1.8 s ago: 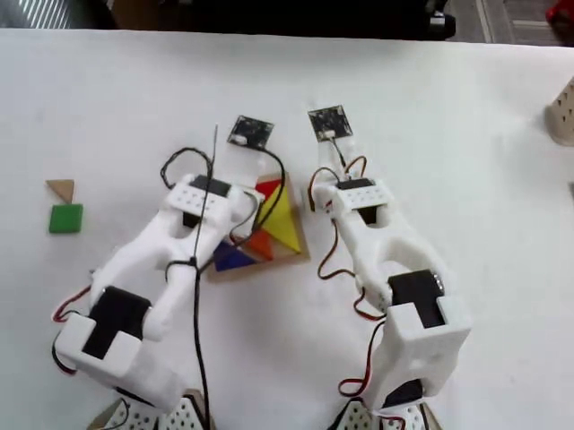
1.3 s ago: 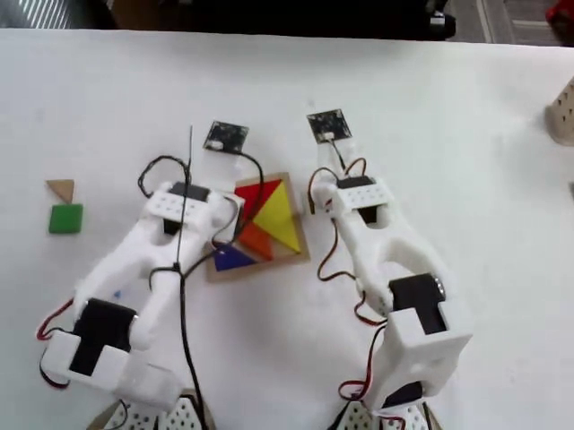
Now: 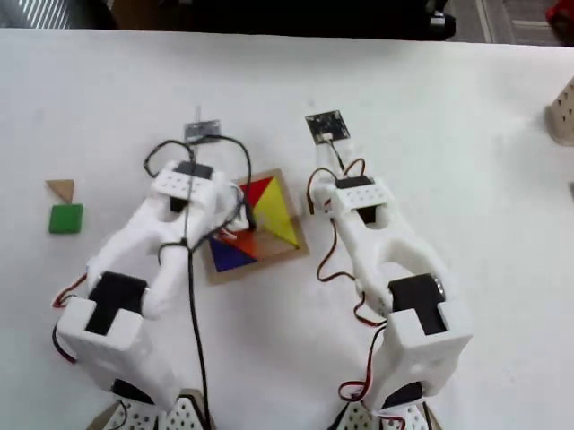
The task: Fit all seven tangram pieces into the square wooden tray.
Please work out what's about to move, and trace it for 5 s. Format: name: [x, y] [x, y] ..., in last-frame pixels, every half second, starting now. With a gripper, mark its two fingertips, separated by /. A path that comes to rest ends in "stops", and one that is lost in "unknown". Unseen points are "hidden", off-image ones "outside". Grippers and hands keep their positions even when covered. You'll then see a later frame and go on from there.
orange parallelogram: [238, 239] [234, 239] [228, 238] [228, 240] [236, 248] [258, 256] stops
left gripper: [235, 229]/[252, 229] [230, 227]/[246, 227] [226, 220]/[242, 223] [226, 221]/[242, 225] [231, 229]/[246, 234] [241, 241]/[255, 249] [237, 237]/[254, 245] [237, 235]/[255, 242] [211, 219]/[231, 223] [160, 193]/[184, 192] [143, 181]/[168, 178]
right gripper: [306, 200]/[317, 197] [306, 200]/[317, 197] [306, 200]/[317, 197] [306, 200]/[317, 197] [306, 200]/[317, 197] [306, 200]/[317, 197] [307, 200]/[317, 197] [310, 201]/[321, 199] [307, 222]/[317, 218] [290, 263]/[298, 257] [263, 283]/[272, 275]

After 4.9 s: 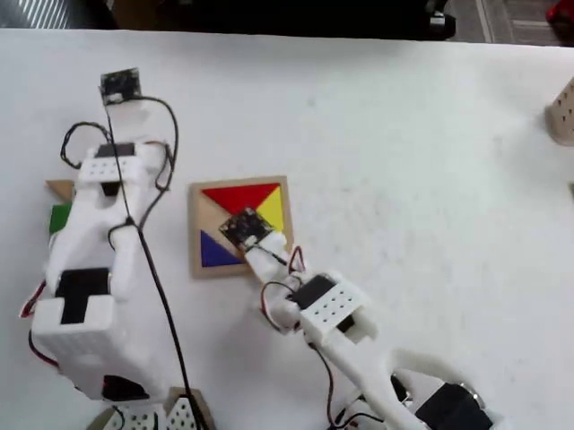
orange parallelogram: [258, 256] [251, 249] [248, 245] [250, 246] [252, 250] stops
left gripper: [143, 182]/[169, 179] [142, 176]/[167, 172] [172, 181]/[195, 181] [196, 196]/[215, 201] [220, 215]/[233, 223] [239, 230]/[248, 241] [224, 221]/[236, 232] [178, 197]/[198, 202] [131, 184]/[156, 180] [114, 185]/[138, 177] [111, 185]/[134, 176]
right gripper: [264, 284]/[273, 277] [262, 277]/[271, 270] [271, 263]/[281, 257] [280, 257]/[290, 251] [288, 252]/[299, 247] [295, 248]/[306, 243] [295, 247]/[306, 243] [288, 244]/[299, 239] [260, 234]/[272, 227] [236, 229]/[246, 221] [246, 228]/[256, 222]

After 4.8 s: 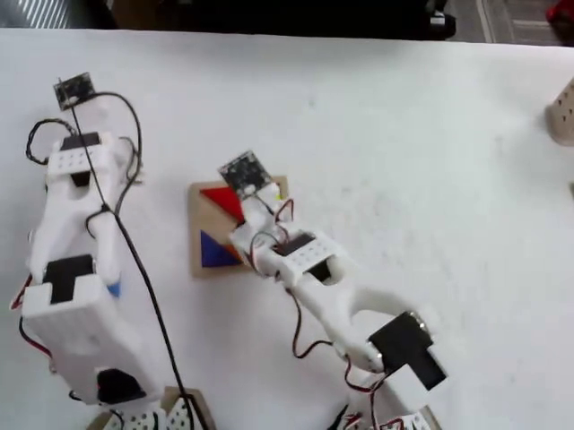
light blue small triangle: [109, 280] [109, 280] [109, 280] [109, 280] [109, 280] [109, 280] [109, 280] [105, 276] [101, 270] [97, 264] [96, 264]
left gripper: [112, 184]/[135, 176] [108, 186]/[131, 177] [102, 189]/[128, 176] [83, 202]/[115, 186] [60, 225]/[88, 217] [63, 254]/[93, 254] [74, 275]/[102, 277] [81, 276]/[105, 277] [86, 273]/[108, 272] [91, 271]/[110, 268] [86, 265]/[109, 257]
right gripper: [234, 233]/[244, 226] [264, 222]/[275, 216] [305, 204]/[316, 201] stops

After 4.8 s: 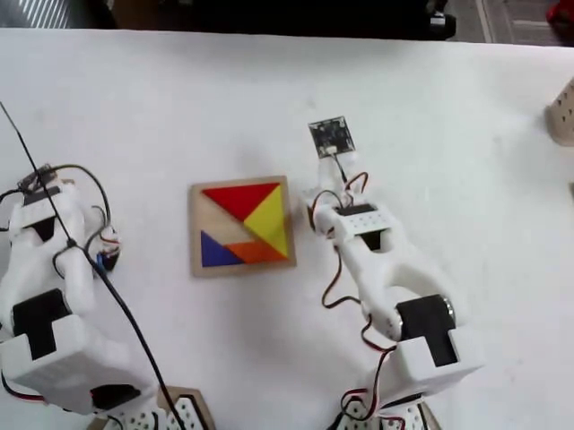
light blue small triangle: [96, 264] hidden [91, 254] [91, 252] [91, 252] [91, 254] [91, 254] [91, 255] [91, 255] [91, 256] [97, 255]
left gripper: [91, 271]/[110, 267] [79, 256]/[107, 242] [82, 260]/[108, 249] [78, 252]/[109, 233] [78, 251]/[109, 231] [81, 253]/[108, 236] [81, 253]/[109, 237] [84, 254]/[109, 240] [84, 255]/[107, 243] [85, 255]/[105, 245] [92, 252]/[109, 244]

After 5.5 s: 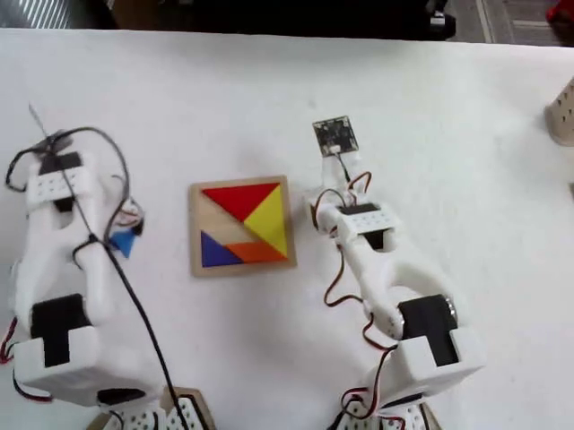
light blue small triangle: [122, 242] [212, 218] hidden hidden hidden [258, 242] [257, 242] [254, 242] [253, 241] [252, 235] [250, 234]
left gripper: [119, 236]/[138, 231] [216, 212]/[236, 211] [249, 233]/[267, 233] [260, 243]/[279, 245] [230, 230]/[255, 232] [156, 197]/[188, 197] [131, 184]/[162, 184] [122, 180]/[152, 179] stops
right gripper: [309, 201]/[319, 197] [310, 200]/[321, 196] [310, 200]/[321, 196] [310, 200]/[321, 196] [305, 206]/[316, 203] [293, 223]/[304, 219] [266, 243]/[276, 237] [258, 241]/[267, 234] [258, 246]/[268, 240] [254, 244]/[264, 238] [256, 239]/[266, 233]

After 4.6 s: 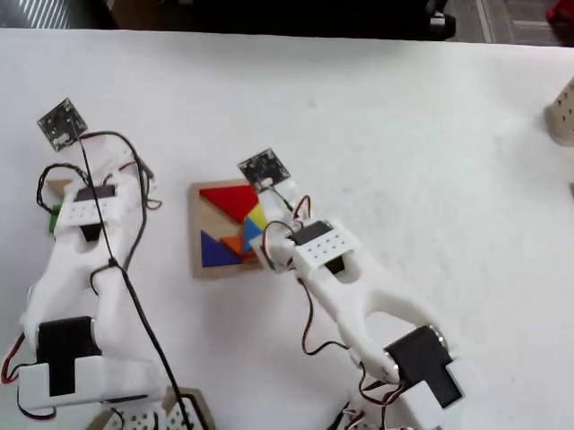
orange parallelogram: [249, 246] [248, 246] [248, 245] [248, 245] [248, 244] [248, 244] [245, 243] [240, 241] [236, 239] stops
right gripper: [254, 244]/[264, 237] [256, 238]/[266, 232] [256, 237]/[265, 231] [242, 254]/[252, 246] [234, 261]/[243, 253] [243, 254]/[252, 246] [246, 252]/[255, 244] [242, 252]/[251, 244] [239, 251]/[248, 243] [234, 245]/[244, 237] [230, 239]/[240, 230]

